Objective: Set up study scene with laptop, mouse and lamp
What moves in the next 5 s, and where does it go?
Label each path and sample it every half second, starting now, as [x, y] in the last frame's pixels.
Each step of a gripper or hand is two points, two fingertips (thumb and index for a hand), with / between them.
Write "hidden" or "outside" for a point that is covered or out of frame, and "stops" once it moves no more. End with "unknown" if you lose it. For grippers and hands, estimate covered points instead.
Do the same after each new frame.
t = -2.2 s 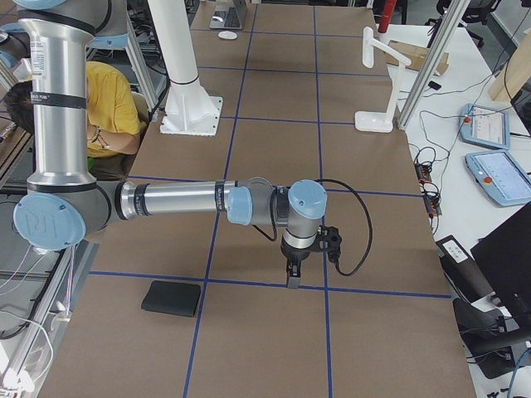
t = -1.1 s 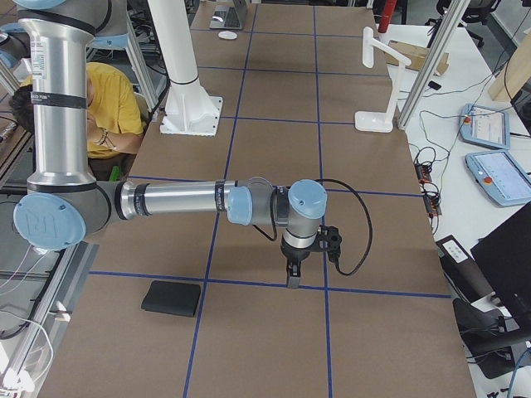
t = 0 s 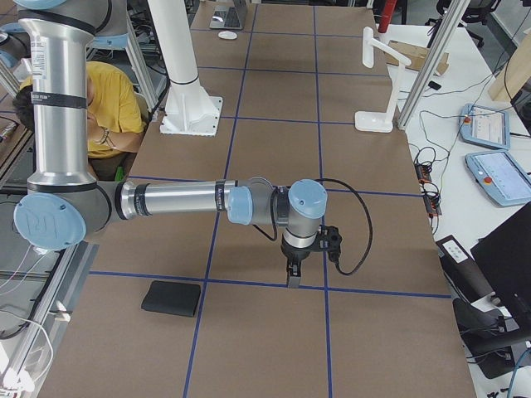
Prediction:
grey laptop: [231, 13] [231, 13] [231, 13] [231, 13] [231, 13] [231, 13] [231, 13] [233, 13] [239, 11] [245, 10] [255, 9]
hand on the right: [86, 129]/[82, 135] [86, 129]/[82, 135] [86, 129]/[82, 135] [91, 140]/[88, 147] [100, 163]/[98, 170] [106, 179]/[106, 187] [106, 179]/[105, 187] [106, 179]/[105, 187] [108, 180]/[107, 188] stops

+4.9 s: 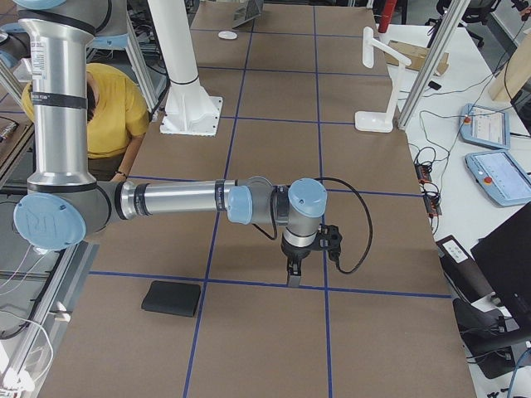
grey laptop: [249, 9] [268, 8] [287, 6] [306, 9] [318, 21] [322, 41] [321, 59] [318, 76] [318, 84] [318, 93] [317, 97]
hand on the left: outside outside outside outside outside [35, 129]/[27, 121] [35, 128]/[27, 121] [37, 127]/[29, 124] [67, 146]/[61, 147] [97, 166]/[93, 171] outside
robot's left gripper: outside outside outside outside outside outside [333, 13]/[334, 13] [328, 30]/[329, 30] [326, 44]/[327, 44] [332, 57]/[333, 57] [332, 69]/[333, 69]

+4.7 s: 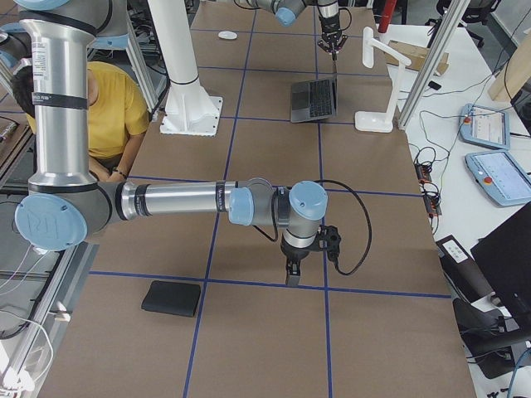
hand on the right: [107, 180]/[106, 187] [108, 170]/[107, 177] [110, 160]/[108, 168] [112, 156]/[111, 164] [115, 158]/[115, 166] [119, 160]/[118, 169] [118, 159]/[117, 168] [116, 157]/[114, 167] [114, 155]/[113, 165] [113, 153]/[112, 163] [112, 152]/[111, 161]
robot's left gripper: [334, 62]/[334, 62] [331, 71]/[332, 71] [330, 73]/[331, 73] [329, 74]/[331, 73] [321, 70]/[339, 66] [310, 50]/[327, 47] [299, 32]/[310, 34] [293, 10]/[298, 15] outside/[286, 3] stops
robot's right gripper: [290, 254]/[290, 282] [290, 254]/[290, 282] [290, 254]/[290, 282] [290, 253]/[290, 282] [290, 253]/[290, 281] [290, 253]/[290, 281] [291, 249]/[292, 277] [293, 245]/[295, 272] [288, 238]/[290, 266] [247, 251]/[244, 280] [216, 277]/[212, 308]

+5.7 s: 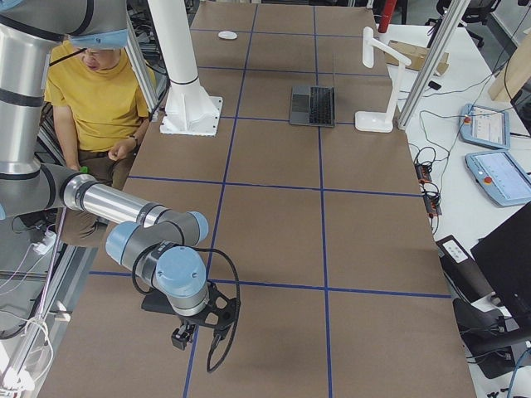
hand on the right: [111, 150]/[109, 158] [111, 112]/[110, 111] [110, 74]/[110, 65] [110, 66]/[110, 55] [112, 104]/[110, 100] [115, 160]/[111, 167] [115, 162]/[110, 169] [114, 164]/[109, 171] [114, 164]/[109, 173] [115, 164]/[110, 172] [116, 163]/[112, 169]
robot's right gripper: [208, 306]/[191, 338] [200, 311]/[169, 331] [210, 303]/[178, 311] [223, 300]/[190, 303] [224, 290]/[194, 288] [210, 293]/[183, 290] [201, 298]/[174, 294] [202, 301]/[176, 297] [203, 304]/[180, 301] [197, 308]/[177, 306] [194, 310]/[175, 308]

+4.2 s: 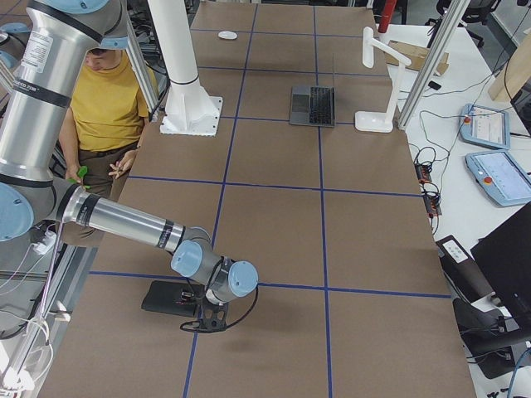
black mouse pad: [171, 298] [171, 298] [171, 297] [175, 294] [190, 281] [224, 252] [258, 224] [283, 199] [291, 179] [298, 164] [305, 156]
hand on the left: [80, 180]/[75, 185] [80, 180]/[75, 184] [80, 179]/[75, 184] [80, 179]/[74, 184] [82, 178]/[76, 183] [88, 177]/[83, 184] [93, 176]/[89, 184] [96, 175]/[92, 185] [92, 177]/[88, 189] [86, 164]/[81, 176] [74, 129]/[69, 137]
robot's right gripper: [201, 305]/[179, 303] [196, 309]/[176, 307] [193, 310]/[176, 308] [188, 306]/[186, 305] [199, 292]/[199, 292] [230, 262]/[230, 262] [271, 229]/[271, 229] [294, 183]/[294, 183] [301, 156]/[301, 156] [311, 151]/[311, 151] [317, 143]/[317, 143]

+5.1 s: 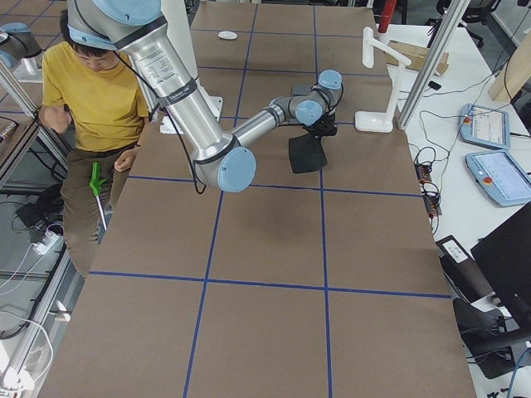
hand on the left: [71, 120]/[66, 127] [68, 52]/[63, 51] [65, 7]/[59, 0] [61, 9]/[54, 1] [57, 11]/[48, 1] [59, 22]/[52, 13] [63, 32]/[58, 23] outside outside outside outside
hand on the right: [118, 161]/[115, 167] [118, 161]/[115, 167] [118, 161]/[115, 167] [118, 161]/[115, 167] [118, 161]/[115, 167] [118, 161]/[115, 167] [118, 161]/[115, 167] [118, 161]/[115, 167] [115, 159]/[112, 166] [111, 156]/[109, 164] [106, 153]/[105, 161]
robot's left gripper: outside outside/[277, 0] outside/[277, 1] outside/[278, 0] outside/[278, 0] outside outside [279, 1]/[276, 5] [267, 16]/[264, 22] [248, 23]/[245, 30] [238, 23]/[234, 30]
robot's right gripper: [318, 141]/[318, 141] [319, 136]/[319, 136] [318, 135]/[317, 135] [325, 135]/[313, 136] [328, 137]/[311, 146] [331, 151]/[321, 167] [327, 179]/[327, 198] [311, 212]/[315, 235] [300, 225]/[303, 249] [295, 231]/[296, 256] [294, 231]/[296, 256]

